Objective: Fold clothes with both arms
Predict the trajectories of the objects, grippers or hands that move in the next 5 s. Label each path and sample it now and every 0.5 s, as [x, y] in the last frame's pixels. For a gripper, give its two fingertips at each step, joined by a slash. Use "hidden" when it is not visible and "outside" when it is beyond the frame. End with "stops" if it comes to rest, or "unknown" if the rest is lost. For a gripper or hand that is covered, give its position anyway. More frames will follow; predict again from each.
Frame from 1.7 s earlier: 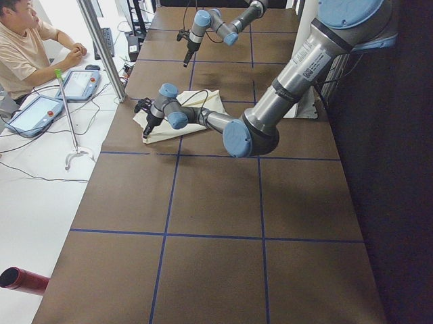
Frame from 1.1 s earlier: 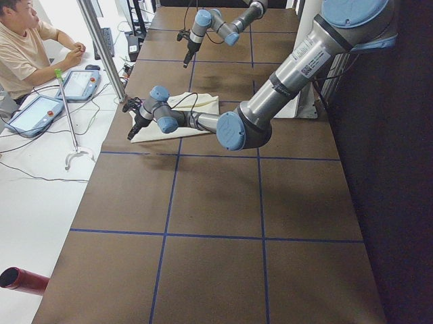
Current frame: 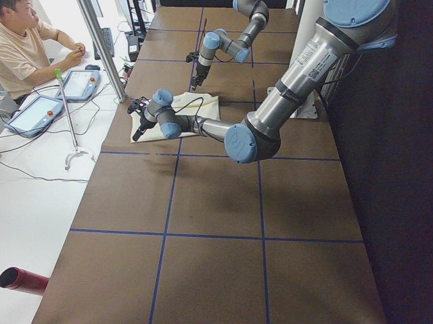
cream cloth garment: [176, 117] [176, 117] [176, 117] [177, 117] [182, 112] [191, 105] [195, 103] stops
robot's right gripper: [194, 90]/[199, 86] [201, 96]/[206, 92] [204, 97]/[207, 94] [204, 94]/[204, 94] [208, 86]/[209, 86] [224, 84]/[224, 84] [225, 84]/[227, 79] [233, 88]/[231, 80] [236, 90]/[232, 82] stops

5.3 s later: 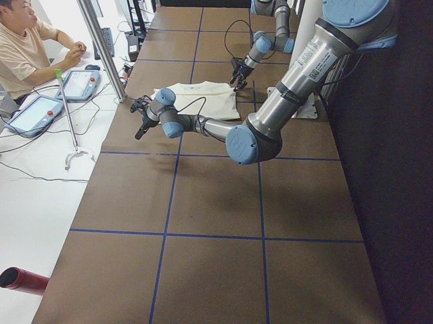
robot's left gripper: [137, 139]/[146, 128] [137, 139]/[146, 128] [137, 139]/[146, 128] [137, 138]/[146, 128] [138, 138]/[147, 127] [138, 138]/[147, 128] [139, 138]/[148, 128] [145, 133]/[153, 121] [179, 121]/[183, 106] [220, 118]/[219, 102] [234, 118]/[230, 108]
robot's right gripper: [234, 91]/[231, 84] [235, 92]/[232, 85] [234, 91]/[232, 87] [232, 89]/[232, 89] [230, 85]/[230, 85] [233, 83]/[233, 83] [233, 84]/[233, 80] [229, 77]/[230, 71] [225, 73]/[230, 71] [219, 70]/[226, 68] [218, 69]/[225, 67]

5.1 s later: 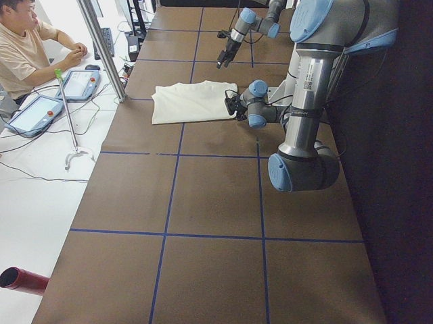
robot's left gripper: [235, 118]/[231, 109] [237, 118]/[234, 109] [237, 118]/[234, 109] [235, 113]/[235, 112] [235, 112]/[235, 111] [235, 111]/[235, 110] [235, 110]/[235, 110] [235, 110]/[235, 110] [235, 110]/[235, 109] [235, 110]/[235, 109] [236, 105]/[236, 105]
robot's right gripper: [218, 69]/[225, 67] [218, 69]/[225, 67] [218, 69]/[225, 67] [218, 70]/[225, 68] [218, 75]/[225, 73] [218, 81]/[225, 77] [218, 85]/[225, 82] [221, 86]/[227, 82] [222, 87]/[227, 83] [223, 86]/[226, 85] [224, 83]/[225, 82]

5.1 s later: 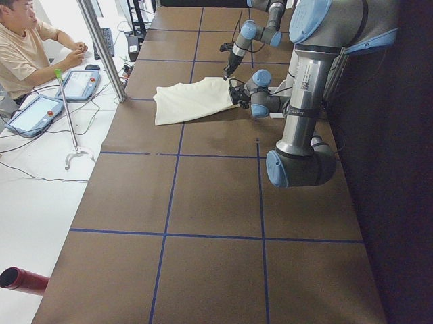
cream cloth garment: [195, 100] [200, 102] [206, 103] [210, 105] [209, 107] stops
robot's left gripper: [237, 103]/[237, 102] [249, 80]/[249, 80] [241, 77]/[241, 77] [214, 86]/[214, 86] [200, 101]/[200, 100] [197, 105]/[197, 103] [191, 108]/[194, 97] [190, 108]/[193, 95] [191, 108]/[194, 95] [191, 108]/[194, 95] [198, 116]/[202, 102]
robot's right gripper: [225, 80]/[225, 80] [235, 65]/[236, 65] [234, 66]/[235, 66] [217, 70]/[217, 70] [201, 84]/[201, 83] [195, 87]/[198, 85] [197, 83]/[203, 77] [204, 92]/[207, 84] [197, 94]/[200, 84] [181, 88]/[186, 79] [170, 78]/[176, 70]

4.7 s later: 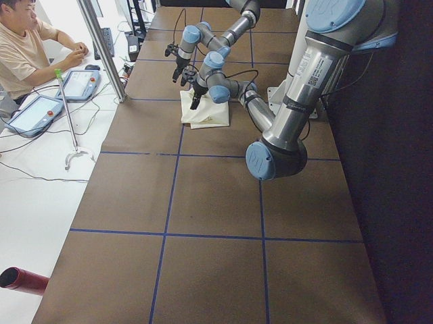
cream cloth garment: [206, 107] [206, 107] [206, 107] [205, 107] [205, 107] [205, 107] [209, 109] [211, 110] stops
robot's left gripper: [192, 109]/[195, 96] [202, 120]/[207, 106] [208, 119]/[214, 107] [212, 120]/[215, 112] [215, 120]/[218, 113] [224, 115]/[224, 115] [226, 108]/[227, 108] [233, 112]/[233, 112] [236, 119]/[237, 119] [240, 122]/[240, 122] [232, 127]/[241, 116]

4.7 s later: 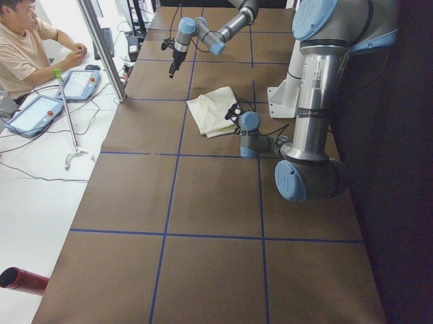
robot's left gripper: [239, 125]/[242, 120] [227, 127]/[236, 114] [225, 120]/[230, 104] [237, 118]/[239, 102] [241, 122]/[243, 106] [242, 122]/[244, 106] [234, 107]/[236, 91] [201, 104]/[208, 91] [161, 126]/[177, 117] [139, 182]/[158, 167] [160, 227]/[174, 206]
robot's right gripper: [171, 78]/[177, 71] [172, 77]/[177, 70] [172, 75]/[177, 68] [172, 74]/[177, 67] [172, 74]/[177, 68] [172, 74]/[177, 67] [171, 64]/[175, 57] [179, 33]/[180, 24] [193, 6]/outside outside [222, 1]/outside

